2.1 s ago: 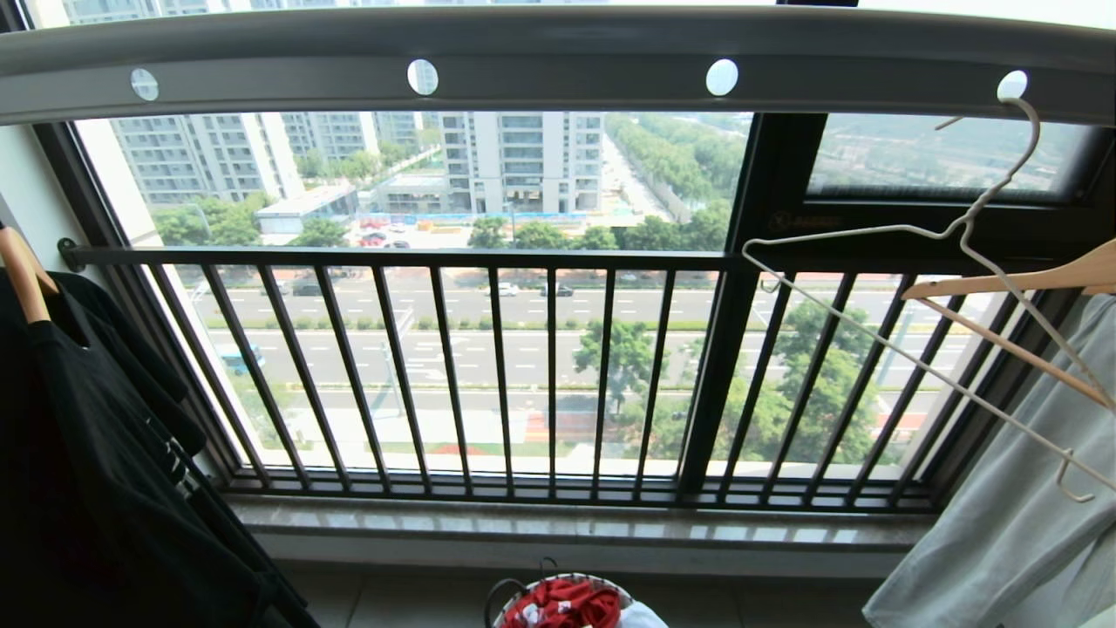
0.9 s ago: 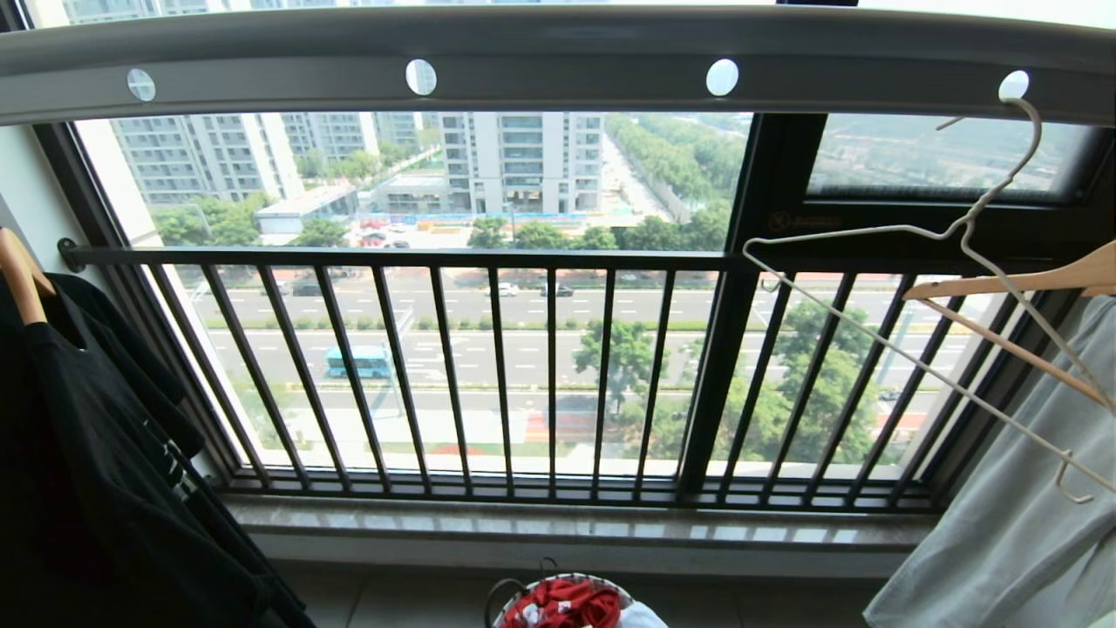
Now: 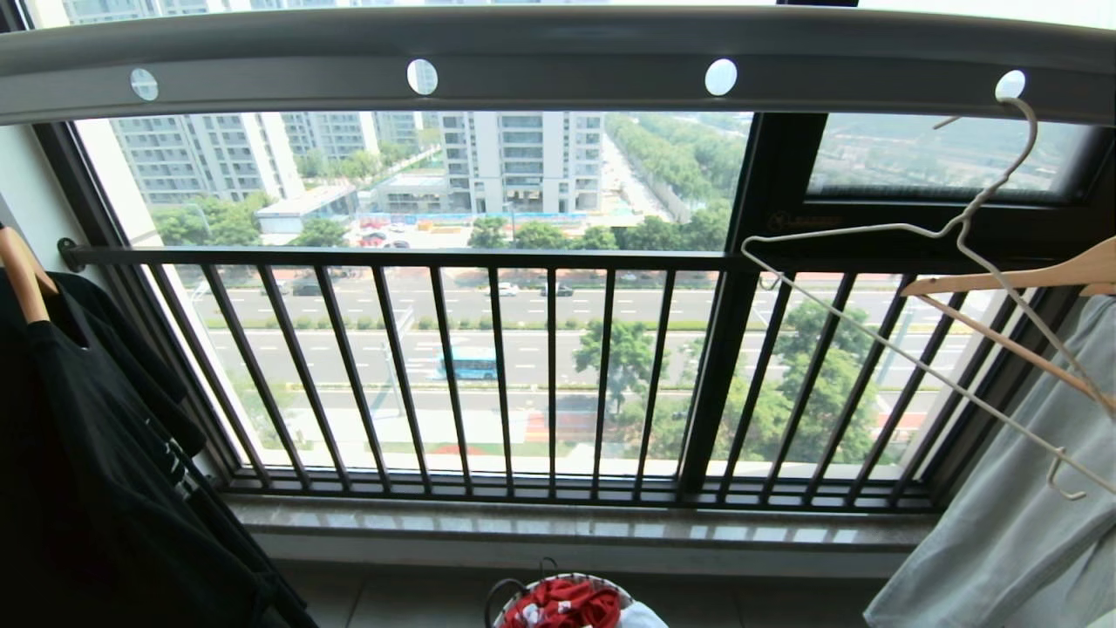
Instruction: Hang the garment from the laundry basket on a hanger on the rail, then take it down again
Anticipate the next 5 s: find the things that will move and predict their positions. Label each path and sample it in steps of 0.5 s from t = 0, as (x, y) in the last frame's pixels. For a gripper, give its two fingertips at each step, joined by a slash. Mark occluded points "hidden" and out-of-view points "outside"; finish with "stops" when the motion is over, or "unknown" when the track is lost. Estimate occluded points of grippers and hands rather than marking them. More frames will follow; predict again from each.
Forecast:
white wire hanger: (964, 304) (964, 304) (964, 304) (964, 304) (964, 304) (964, 304) (964, 304) (965, 304) (977, 305) (994, 307) (1003, 308)
robot's right gripper: outside outside outside (1113, 397)/outside (1021, 382)/(1091, 344) (963, 414)/(1036, 373) (944, 415)/(1015, 375) (943, 417)/(1013, 378) (971, 405)/(982, 398) (969, 415)/(979, 410) (977, 411)/(987, 405)

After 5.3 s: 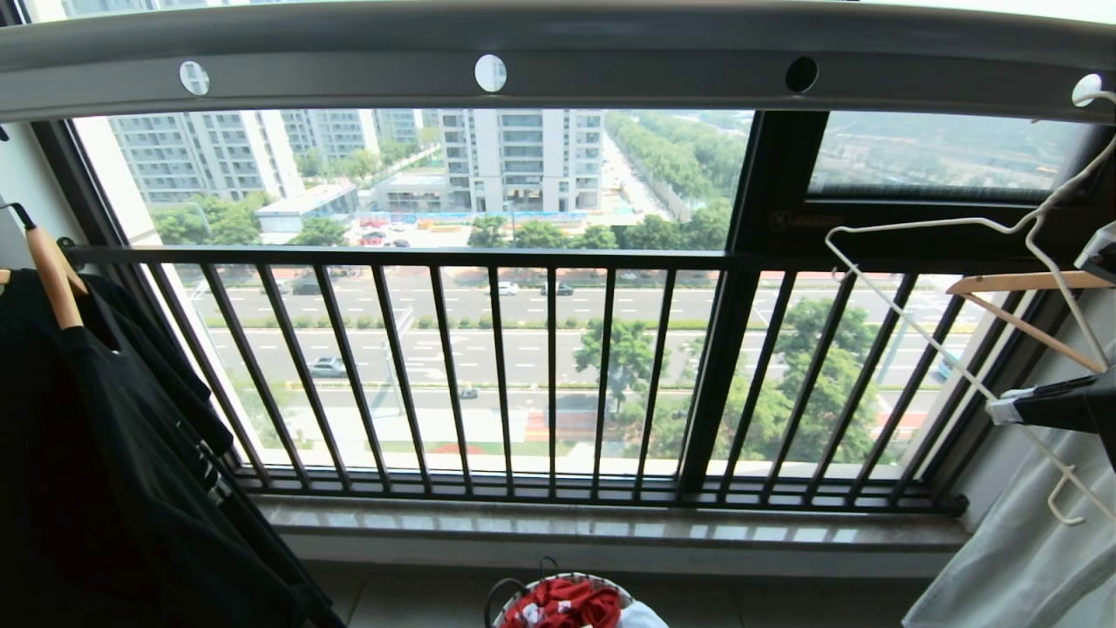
white wire hanger: (1008, 309) (1016, 304) (1027, 297) (1035, 309) (1029, 370) (1024, 387) (1020, 402) (1020, 405) (1018, 412) (1015, 419) (1012, 420)
robot's right gripper: (991, 406)/(1001, 400) (1014, 401)/(1024, 395) (1040, 405)/(1050, 398) (1079, 443)/(1087, 434) (1070, 525)/(1076, 515) (1063, 569)/(1069, 557) (1063, 570)/(1070, 557) (1062, 572)/(1068, 560) (1058, 582)/(1064, 570) (1055, 590)/(1061, 577) (1053, 600)/(1058, 586)

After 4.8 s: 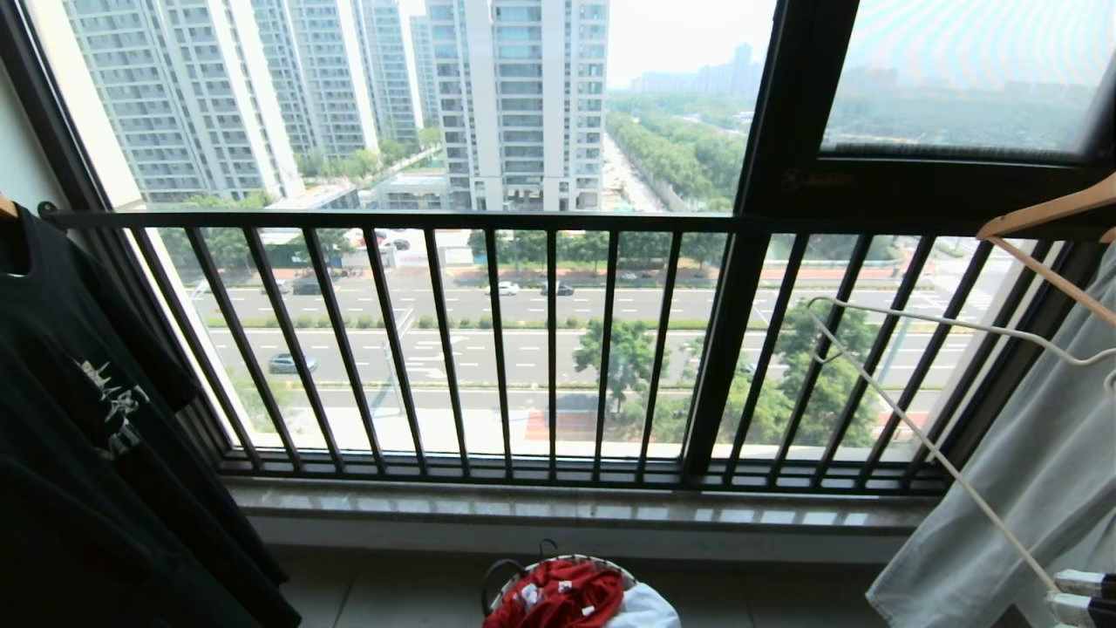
white wire hanger: (1013, 422) (1011, 416) (1011, 420) (1011, 426) (1008, 436) (1008, 434) (1011, 420) (1033, 350) (1038, 295) (1040, 302) (1043, 327)
red T-shirt: (560, 600) (560, 592) (558, 582) (558, 564) (556, 547) (556, 526) (555, 511) stops
robot's right gripper: (1053, 594)/(1059, 581) (1044, 585)/(1051, 572) (1041, 593)/(1047, 580) (1043, 604)/(1050, 591) (1043, 620)/(1049, 607) (1037, 617)/(1043, 603) (1040, 607)/(1047, 594) (1038, 522)/(1046, 510) (1018, 435)/(1029, 426) (1010, 447)/(1021, 439) (1015, 462)/(1026, 454)

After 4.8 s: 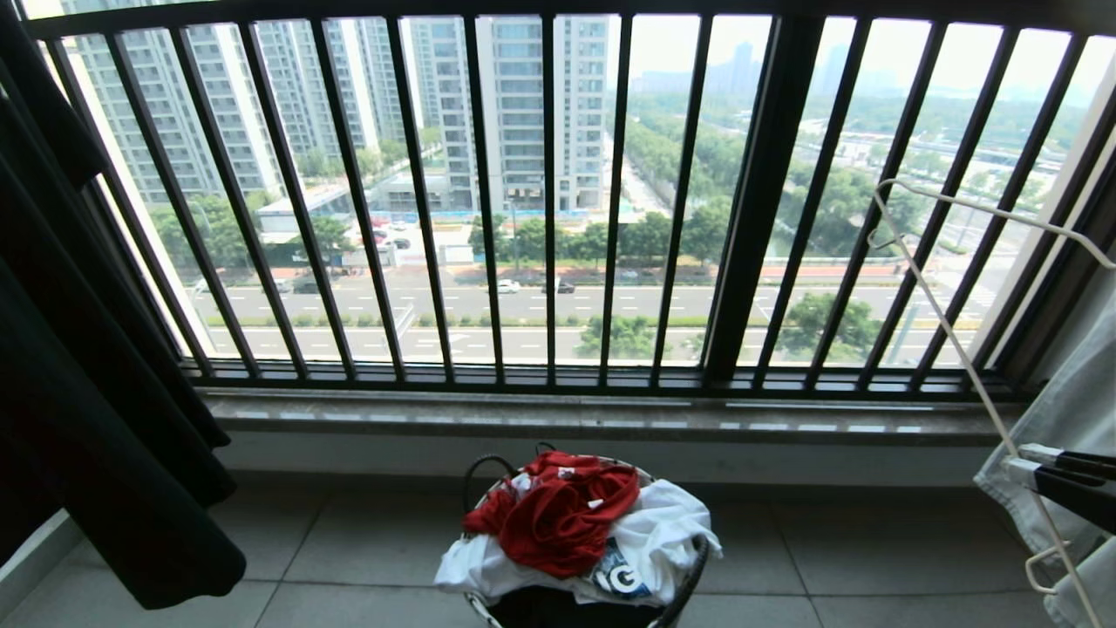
white wire hanger: (1039, 321) (1048, 335) (1056, 352) (1059, 361) (1060, 362) (1061, 369) (1058, 389) (1056, 400) (1053, 407) (1050, 413) (1047, 418)
red T-shirt: (555, 511) (555, 511) (555, 511) (555, 504) (556, 488) (556, 472) (556, 458) stops
robot's left gripper: outside outside outside outside outside outside outside outside outside outside (174, 483)/(177, 485)
robot's right gripper: (1009, 461)/(1020, 453) (1026, 467)/(1038, 459) (1043, 509)/(1055, 500) (1048, 524)/(1060, 515) (1056, 530)/(1068, 521) (1060, 534)/(1073, 525) (1055, 554)/(1067, 545) (1050, 567)/(1063, 558) (1044, 573)/(1056, 564) (1040, 585)/(1052, 576) (1038, 584)/(1049, 575)

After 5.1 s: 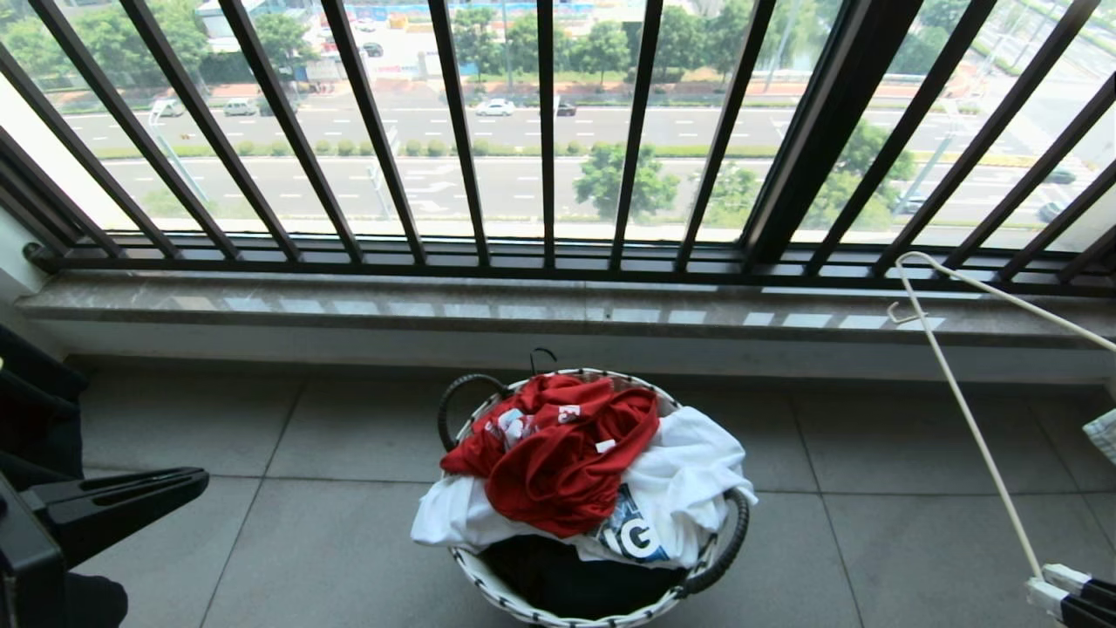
white wire hanger: (1046, 419) (1042, 421) (1038, 424) (1033, 422) stops
red T-shirt: (556, 452) (556, 452) (556, 452) (556, 452) (556, 452) (556, 452) (556, 452) (556, 452) (552, 452) (531, 451) (521, 466)
robot's left gripper: (207, 473)/(210, 475) (387, 460)/(390, 462) (468, 437)/(482, 445) (506, 435)/(555, 469) (509, 418)/(568, 459) (515, 429)/(576, 474) (524, 442)/(565, 473) (536, 457)/(539, 460) (522, 447)/(526, 450) (484, 419)/(488, 421) (477, 454)/(482, 456)
robot's right gripper: (1037, 584)/(1048, 575) (1038, 585)/(1049, 576) (1026, 586)/(1037, 577) (1020, 582)/(1031, 574) stops

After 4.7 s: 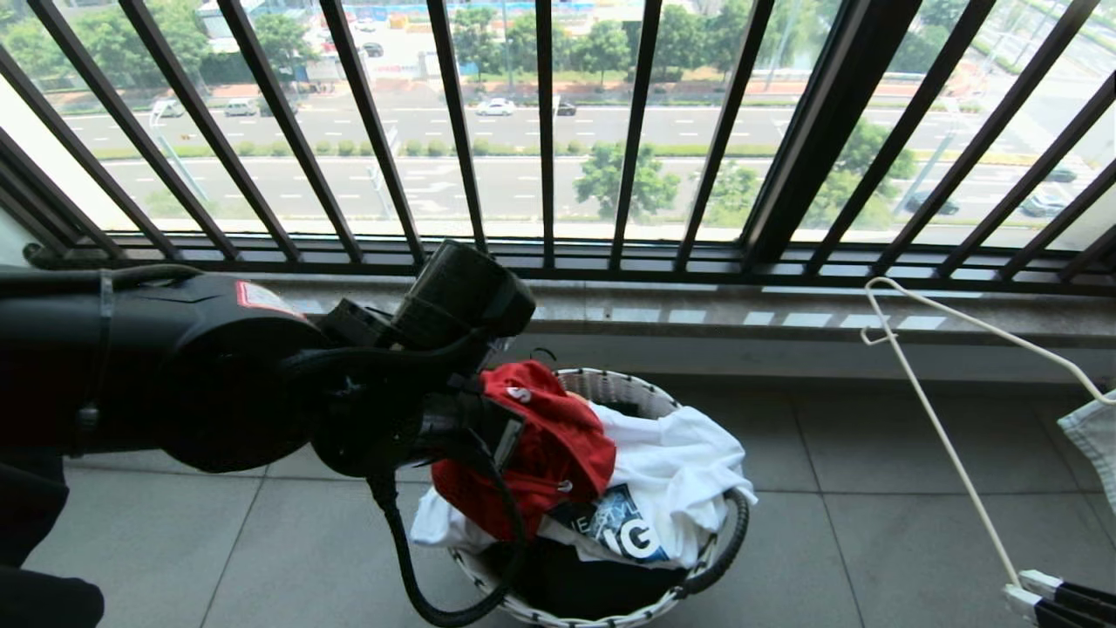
white wire hanger: (1024, 431) (1029, 426) (1022, 439) (1015, 454) (1009, 464) (1004, 472) stops
red T-shirt: (521, 448) (520, 481) (515, 491) (510, 499) (506, 505) (502, 510) (500, 513) (500, 514) stops
robot's left gripper: (483, 417)/(488, 419) (472, 478)/(477, 480) (456, 534)/(461, 535) (448, 565)/(463, 569) (451, 529)/(510, 556) (488, 502)/(539, 534) (531, 527)/(534, 530) (530, 498)/(559, 553) (555, 462)/(581, 541) (567, 450)/(592, 529) (558, 444)/(579, 498)
robot's right gripper: (1011, 590)/(1022, 581) (1016, 587)/(1027, 578) (1011, 590)/(1021, 581) (997, 608)/(1007, 599) (994, 620)/(1003, 611) (988, 626)/(997, 617) stops

